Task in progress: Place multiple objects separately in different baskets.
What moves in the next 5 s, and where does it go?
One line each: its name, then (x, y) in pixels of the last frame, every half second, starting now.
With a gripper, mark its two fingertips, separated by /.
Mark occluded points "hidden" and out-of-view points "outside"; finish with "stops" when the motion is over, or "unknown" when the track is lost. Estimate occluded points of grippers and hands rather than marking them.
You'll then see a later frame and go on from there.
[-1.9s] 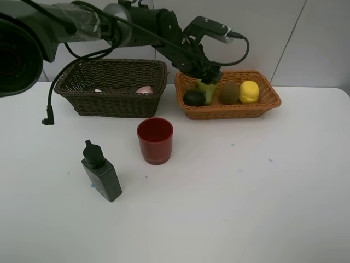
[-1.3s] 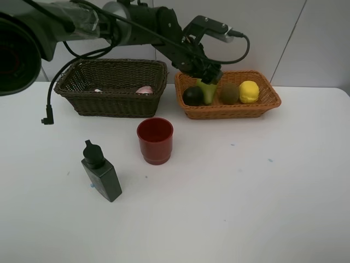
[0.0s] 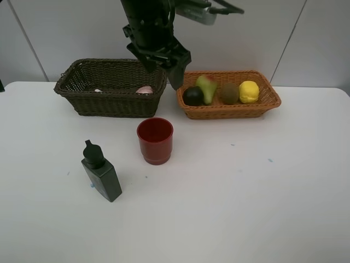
red cup: (155, 141) (155, 141) (155, 141) (155, 141) (155, 141) (155, 140) (156, 138) (156, 137) (165, 93) (151, 48) (118, 29)
gripper: (150, 73)/(176, 90) (137, 104)/(161, 123) (133, 118)/(156, 137) (135, 122)/(158, 140) (141, 130)/(156, 141) (145, 133)/(154, 140) (145, 131)/(152, 137) (145, 128)/(151, 134) (152, 84)/(158, 90) (134, 40)/(140, 45) (101, 21)/(107, 26)

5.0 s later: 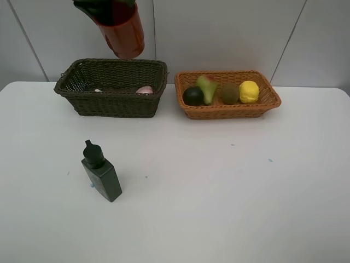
red cup: (120, 29) (88, 29) (92, 45) (96, 61) (100, 77) (98, 81) stops
gripper: (103, 21)/(109, 26) (70, 22)/(76, 25) (75, 39)/(81, 42) (80, 57)/(86, 59) (85, 75)/(90, 76) (78, 78)/(96, 77) (73, 80)/(102, 78) (64, 63)/(95, 62) (50, 39)/(85, 40) outside (55, 63)/(100, 53)

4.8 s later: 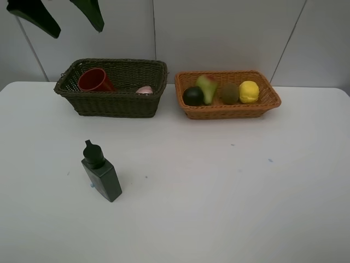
dark green bottle: (102, 173) (102, 173) (102, 173) (102, 173) (102, 173) (102, 173) (102, 173) (102, 173) (103, 176) (105, 167) (109, 126)
gripper: (57, 38)/(101, 31) (53, 101)/(98, 85) (48, 163)/(95, 138) (60, 181)/(104, 154) (68, 183)/(108, 154) (80, 186)/(116, 158) (85, 183)/(119, 156) (88, 183)/(117, 162) (92, 179)/(112, 166) (93, 170)/(114, 157) (95, 128)/(119, 115)

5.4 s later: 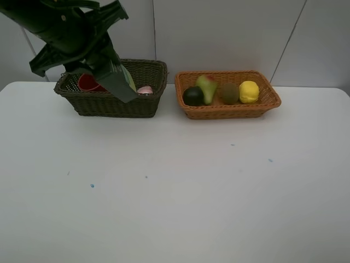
dark green bottle: (111, 73) (111, 54) (112, 49) (115, 66) (116, 69) (116, 70) (122, 82) (124, 85) stops
gripper: (95, 74)/(120, 62) (96, 51)/(120, 46) (99, 45)/(122, 43) (104, 63)/(125, 61) (105, 66)/(126, 65) (106, 67)/(126, 65) (111, 78)/(130, 77) (105, 76)/(134, 74) (100, 73)/(138, 71) (99, 73)/(138, 71) (91, 50)/(133, 50)

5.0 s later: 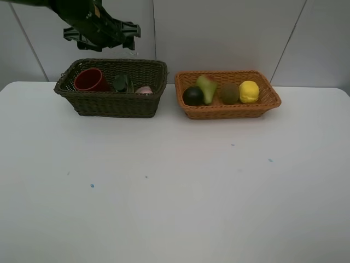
gripper: (91, 50)/(133, 50) (71, 19)/(113, 19) (10, 29)/(64, 30) outside outside outside outside outside outside outside outside

